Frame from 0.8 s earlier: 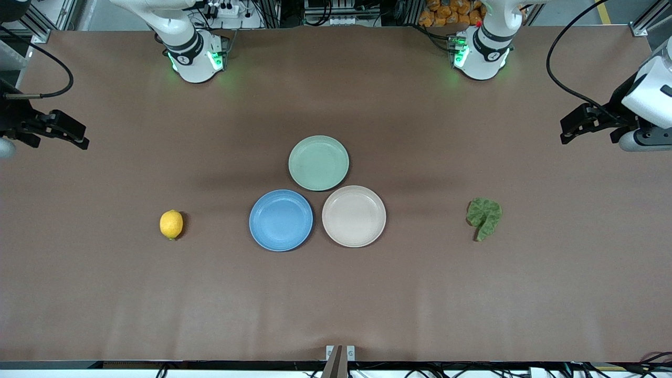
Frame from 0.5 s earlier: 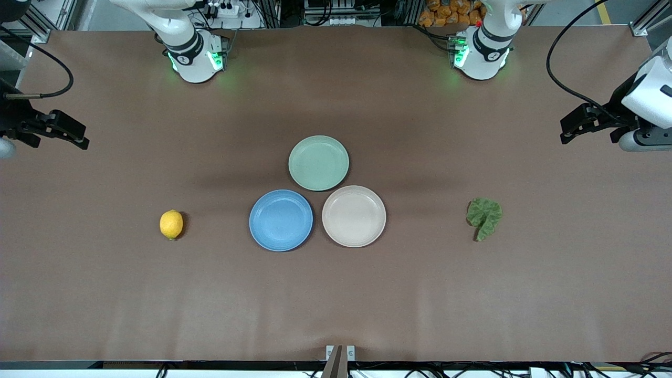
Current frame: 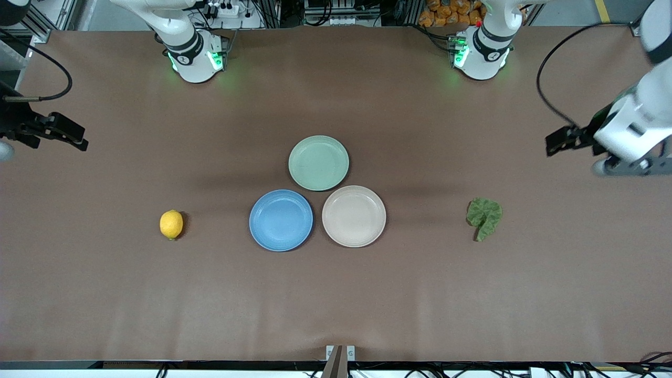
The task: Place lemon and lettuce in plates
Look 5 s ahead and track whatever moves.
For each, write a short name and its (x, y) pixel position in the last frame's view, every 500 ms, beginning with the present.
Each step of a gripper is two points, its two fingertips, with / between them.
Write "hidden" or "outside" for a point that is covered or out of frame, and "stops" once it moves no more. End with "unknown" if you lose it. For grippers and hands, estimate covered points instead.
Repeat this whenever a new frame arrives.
yellow lemon: (171, 224) (171, 224) (171, 224) (171, 224) (171, 224) (171, 224) (172, 224) (191, 227) (253, 223) (276, 221) (280, 225)
green lettuce leaf: (484, 217) (484, 217) (484, 217) (484, 217) (485, 219) (476, 221) (460, 221) (398, 208) (370, 205) (362, 211) (361, 212)
robot's left gripper: (548, 154)/(590, 153) (509, 191)/(543, 191) (482, 212)/(510, 213) (473, 215)/(498, 217) (480, 219)/(489, 219) (488, 225)/(489, 225) (459, 219)/(460, 219) (397, 201)/(398, 201) (369, 194)/(370, 193) (361, 202)/(381, 199) (373, 209)/(405, 203)
robot's right gripper: (41, 145)/(85, 147) (84, 194)/(121, 197) (126, 225)/(157, 224) (141, 230)/(169, 230) (148, 229)/(175, 228) (155, 228)/(182, 228) (163, 228)/(181, 227) (182, 232)/(200, 232) (249, 228)/(267, 231) (270, 221)/(287, 225) (264, 221)/(289, 227)

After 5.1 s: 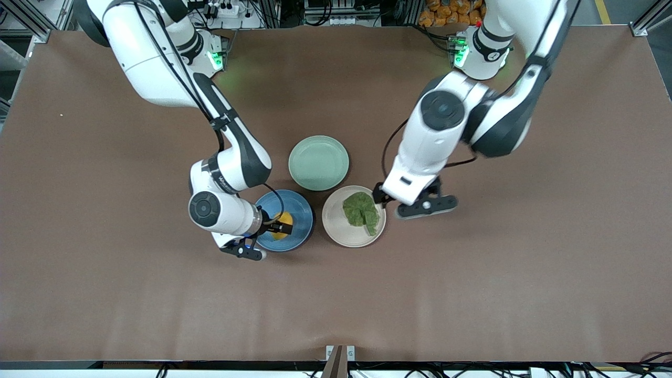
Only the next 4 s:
robot's left gripper: (382, 206)/(416, 200) (464, 193)/(505, 192) (501, 169)/(545, 166) (520, 158)/(565, 153) (539, 155)/(584, 148) (551, 149)/(595, 141) (553, 146)/(598, 141) (548, 143)/(593, 139) (544, 141)/(587, 138)
robot's right gripper: (262, 223)/(288, 229) (197, 229)/(226, 233) (94, 209)/(131, 209) (50, 154)/(95, 154) (43, 149)/(88, 150) (45, 149)/(89, 149) (49, 148)/(93, 148) (49, 139)/(94, 140) (49, 134)/(94, 134)

